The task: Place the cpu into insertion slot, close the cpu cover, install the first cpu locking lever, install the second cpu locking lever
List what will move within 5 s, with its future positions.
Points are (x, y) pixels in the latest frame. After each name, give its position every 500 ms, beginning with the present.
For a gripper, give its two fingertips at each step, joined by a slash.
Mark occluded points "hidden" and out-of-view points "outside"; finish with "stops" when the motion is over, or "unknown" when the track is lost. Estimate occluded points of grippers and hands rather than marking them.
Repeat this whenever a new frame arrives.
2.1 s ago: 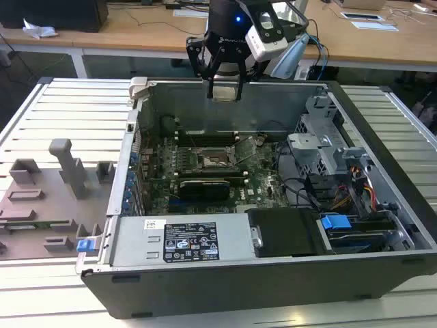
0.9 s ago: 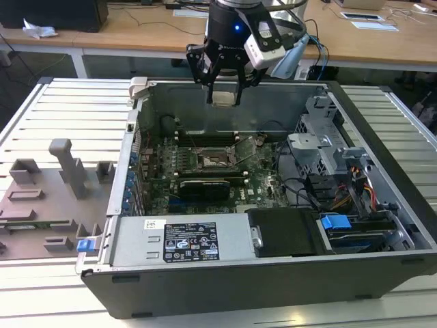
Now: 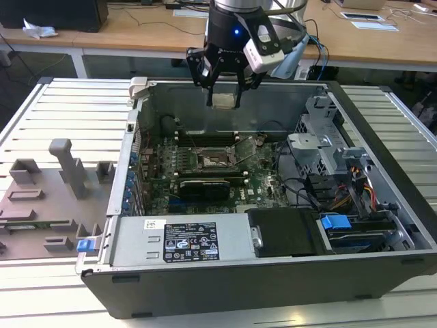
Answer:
square silver CPU: (223, 101) (223, 102) (223, 104) (223, 105) (223, 106) (223, 107) (223, 109) (223, 110) (223, 111) stops
gripper: (234, 107)/(211, 106) (234, 108)/(211, 107) (234, 109)/(211, 108) (234, 110)/(211, 109) (234, 111)/(211, 110) (234, 113)/(211, 112) (233, 114)/(211, 113) (233, 115)/(211, 114) stops

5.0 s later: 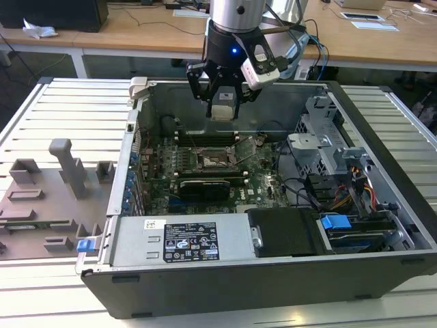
square silver CPU: (222, 113) (222, 115) (221, 117) (221, 119) (221, 121) (221, 123) (221, 124) (221, 125) (221, 127) (220, 129) (220, 131)
gripper: (233, 118)/(211, 117) (233, 120)/(210, 119) (232, 123)/(210, 122) (232, 124)/(210, 123) (232, 126)/(210, 125) (232, 127)/(210, 127) (231, 129)/(210, 128) (231, 130)/(210, 129) (231, 131)/(210, 130) (231, 133)/(210, 132) (231, 135)/(210, 134)

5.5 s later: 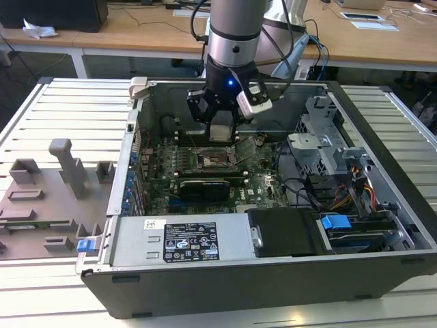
gripper: (230, 137)/(209, 136) (230, 138)/(209, 138) (230, 140)/(209, 140) (230, 142)/(209, 142) (230, 142)/(209, 142) (230, 143)/(210, 141) (230, 144)/(210, 142) stops

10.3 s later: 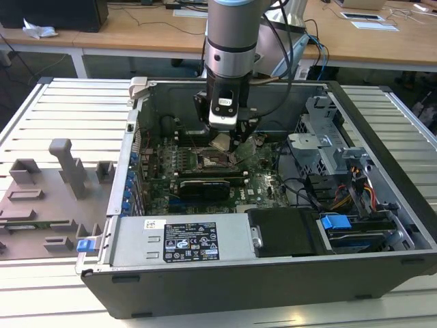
gripper: (232, 151)/(215, 141) (231, 151)/(215, 141) (231, 152)/(216, 141) (231, 152)/(216, 141) (231, 154)/(217, 142) (231, 156)/(217, 144) (224, 157)/(211, 145) stops

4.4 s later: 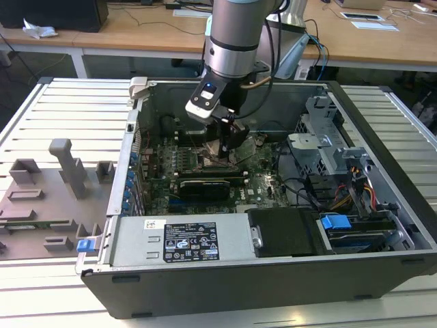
gripper: (222, 157)/(212, 144) (222, 158)/(212, 144) (221, 158)/(212, 144) (220, 158)/(213, 143) (220, 158)/(213, 143) (219, 157)/(214, 143) (218, 157)/(214, 143) (218, 157)/(215, 142) (221, 157)/(218, 143) (225, 157)/(223, 143) (225, 156)/(223, 142)

